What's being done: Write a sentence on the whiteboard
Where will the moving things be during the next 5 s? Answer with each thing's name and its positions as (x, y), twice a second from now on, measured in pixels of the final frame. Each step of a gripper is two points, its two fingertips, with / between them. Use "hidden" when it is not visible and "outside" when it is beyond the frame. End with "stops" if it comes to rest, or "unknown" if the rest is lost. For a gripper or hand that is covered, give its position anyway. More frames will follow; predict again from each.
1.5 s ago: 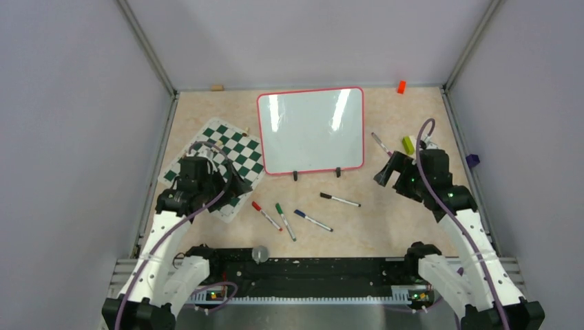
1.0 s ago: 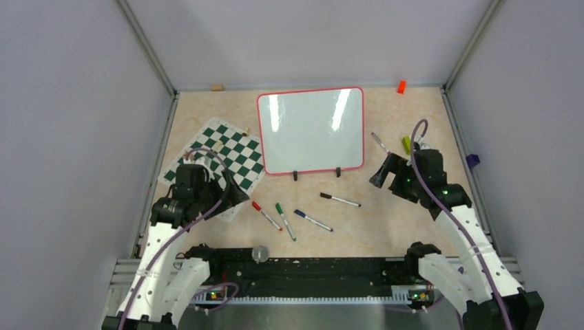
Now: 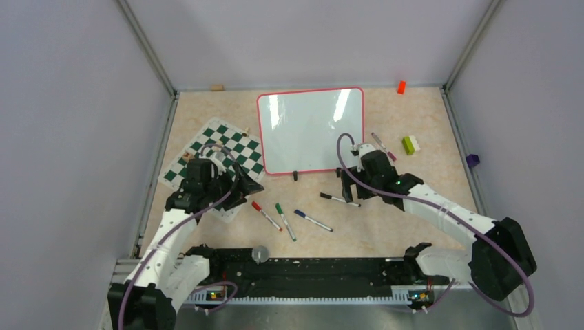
black marker with white barrel: (340, 200) (339, 201) (338, 202) (336, 203) (316, 190) (306, 187) (308, 184) (312, 173) (314, 133) (310, 127) (311, 128)
black marker cap: (325, 195) (326, 194) (327, 192) (327, 190) (306, 177) (296, 173) (298, 170) (302, 159) (297, 123) (293, 117) (287, 116)
robot's left gripper: (247, 199)/(262, 188) (251, 207)/(264, 195) (256, 207)/(268, 196) (264, 191)/(275, 180) (287, 178)/(296, 168) (293, 170)/(299, 163) (299, 167)/(299, 167) (303, 154)/(304, 153) (296, 116)/(296, 114) (293, 111)/(293, 109) (292, 110)/(291, 109)
robot's right gripper: (343, 193)/(366, 186) (335, 201)/(356, 191) (334, 201)/(348, 195) (335, 201)/(336, 201) (307, 183)/(308, 182) (301, 183)/(302, 182) (301, 183)/(301, 183) (291, 178)/(308, 173) (299, 127)/(310, 130) (308, 126)/(312, 129) (308, 127)/(309, 127)

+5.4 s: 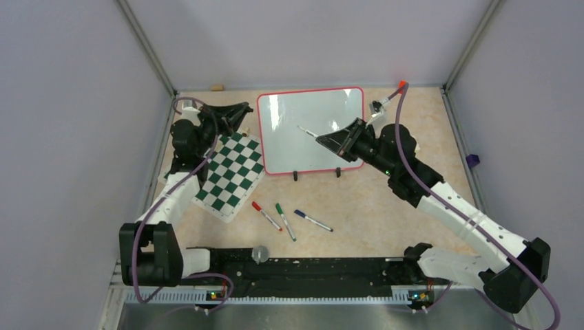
black marker with white barrel: (316, 136) (348, 147) (372, 155) (375, 166) (370, 169) (382, 183) hidden hidden (344, 124) (337, 116) (333, 113)
black marker cap: (249, 109) (281, 158) (305, 195) (307, 204) (339, 217) stops
robot's left gripper: (248, 105)/(248, 104) (288, 146)/(289, 145) (307, 193)/(308, 193) (304, 200)/(309, 199) (294, 195)/(316, 192) (290, 176)/(312, 173) (281, 171)/(303, 166) (242, 150)/(261, 138) (242, 129)/(259, 123) (250, 132)/(262, 128) (250, 130)/(262, 126)
robot's right gripper: (319, 138)/(320, 139) (343, 144)/(344, 145) (371, 154)/(373, 155) (374, 165)/(376, 165) (369, 168)/(371, 169) (371, 179)/(373, 179) (382, 185)/(384, 186) (377, 166)/(379, 166) (348, 132)/(350, 132) (334, 114)/(336, 114) (333, 114)/(334, 114)

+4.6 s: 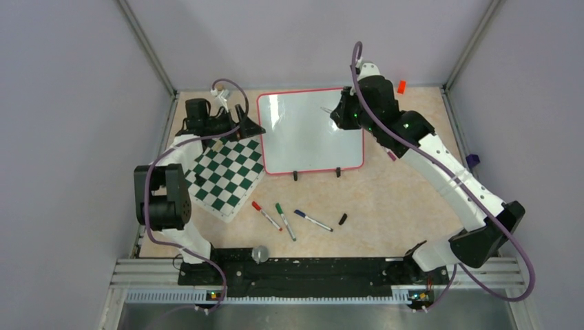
black marker with white barrel: (336, 115) (333, 113) (329, 111) (325, 110) (319, 108) (316, 108) (316, 107) (315, 106) (314, 106) (313, 109) (303, 112)
robot's left gripper: (254, 134)/(264, 130) (251, 125)/(262, 122) (254, 138)/(260, 132) (253, 139)/(257, 131) (256, 144)/(261, 144) (259, 135)/(262, 135) (263, 127)/(263, 129) (264, 130)/(264, 131) (268, 134)/(268, 134) (270, 137)/(270, 137) (271, 139)/(271, 139)
robot's right gripper: (334, 114)/(336, 114) (332, 113)/(334, 113) (327, 110)/(329, 110) (321, 110)/(323, 110) (315, 108)/(317, 108) (313, 107)/(315, 107) (313, 105)/(315, 105) (312, 103)/(313, 103) (311, 105)/(313, 105) (311, 107)/(312, 107) (293, 113)/(295, 113)

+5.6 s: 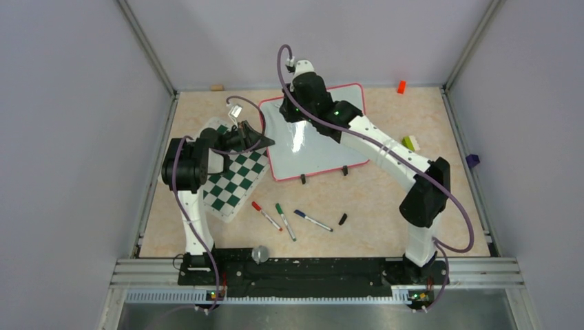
black marker with white barrel: (288, 113) (285, 108) (283, 114) (283, 114) (284, 114) (284, 116) (285, 123) (287, 125) (289, 126) (290, 126) (292, 122)
robot's right gripper: (281, 110)/(283, 109) (277, 105)/(278, 105) (274, 112)/(276, 112) (275, 112)/(276, 111) (276, 112)/(278, 111) (277, 114)/(278, 114) (279, 122)/(280, 122) (280, 126)/(281, 125) (282, 126)/(284, 125) (285, 125)/(287, 125) (285, 120)/(286, 119)

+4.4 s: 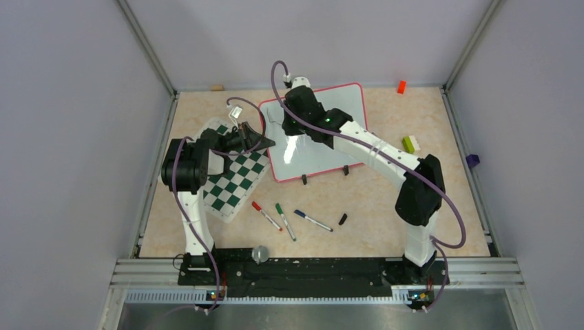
robot's right gripper: (285, 125)/(287, 125) (284, 120)/(286, 119) (285, 114)/(287, 113) (287, 117)/(289, 116) (288, 116)/(290, 116) (287, 118)/(289, 117) (288, 122)/(290, 122) (292, 122)/(293, 121) (290, 116)/(291, 115) stops

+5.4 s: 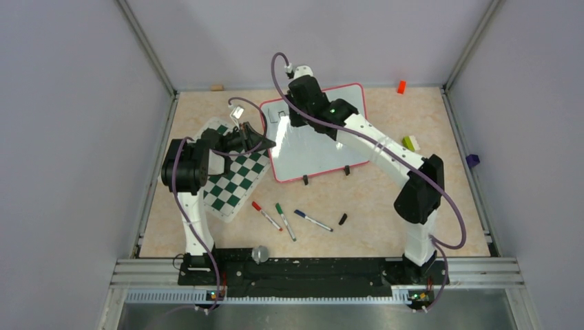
black marker with white barrel: (297, 118) (300, 116) (301, 116) (301, 117) (304, 123) (305, 124) (306, 119) (307, 115) (310, 116) (313, 119) (314, 119)
robot's right gripper: (292, 115)/(294, 115) (295, 112)/(297, 112) (296, 111)/(298, 111) (296, 112)/(298, 111) (298, 121)/(300, 121) (299, 123)/(301, 122) (300, 113)/(301, 113) (300, 112)/(302, 111) (303, 114)/(305, 113) (307, 115)/(309, 115) (308, 114)/(310, 114)

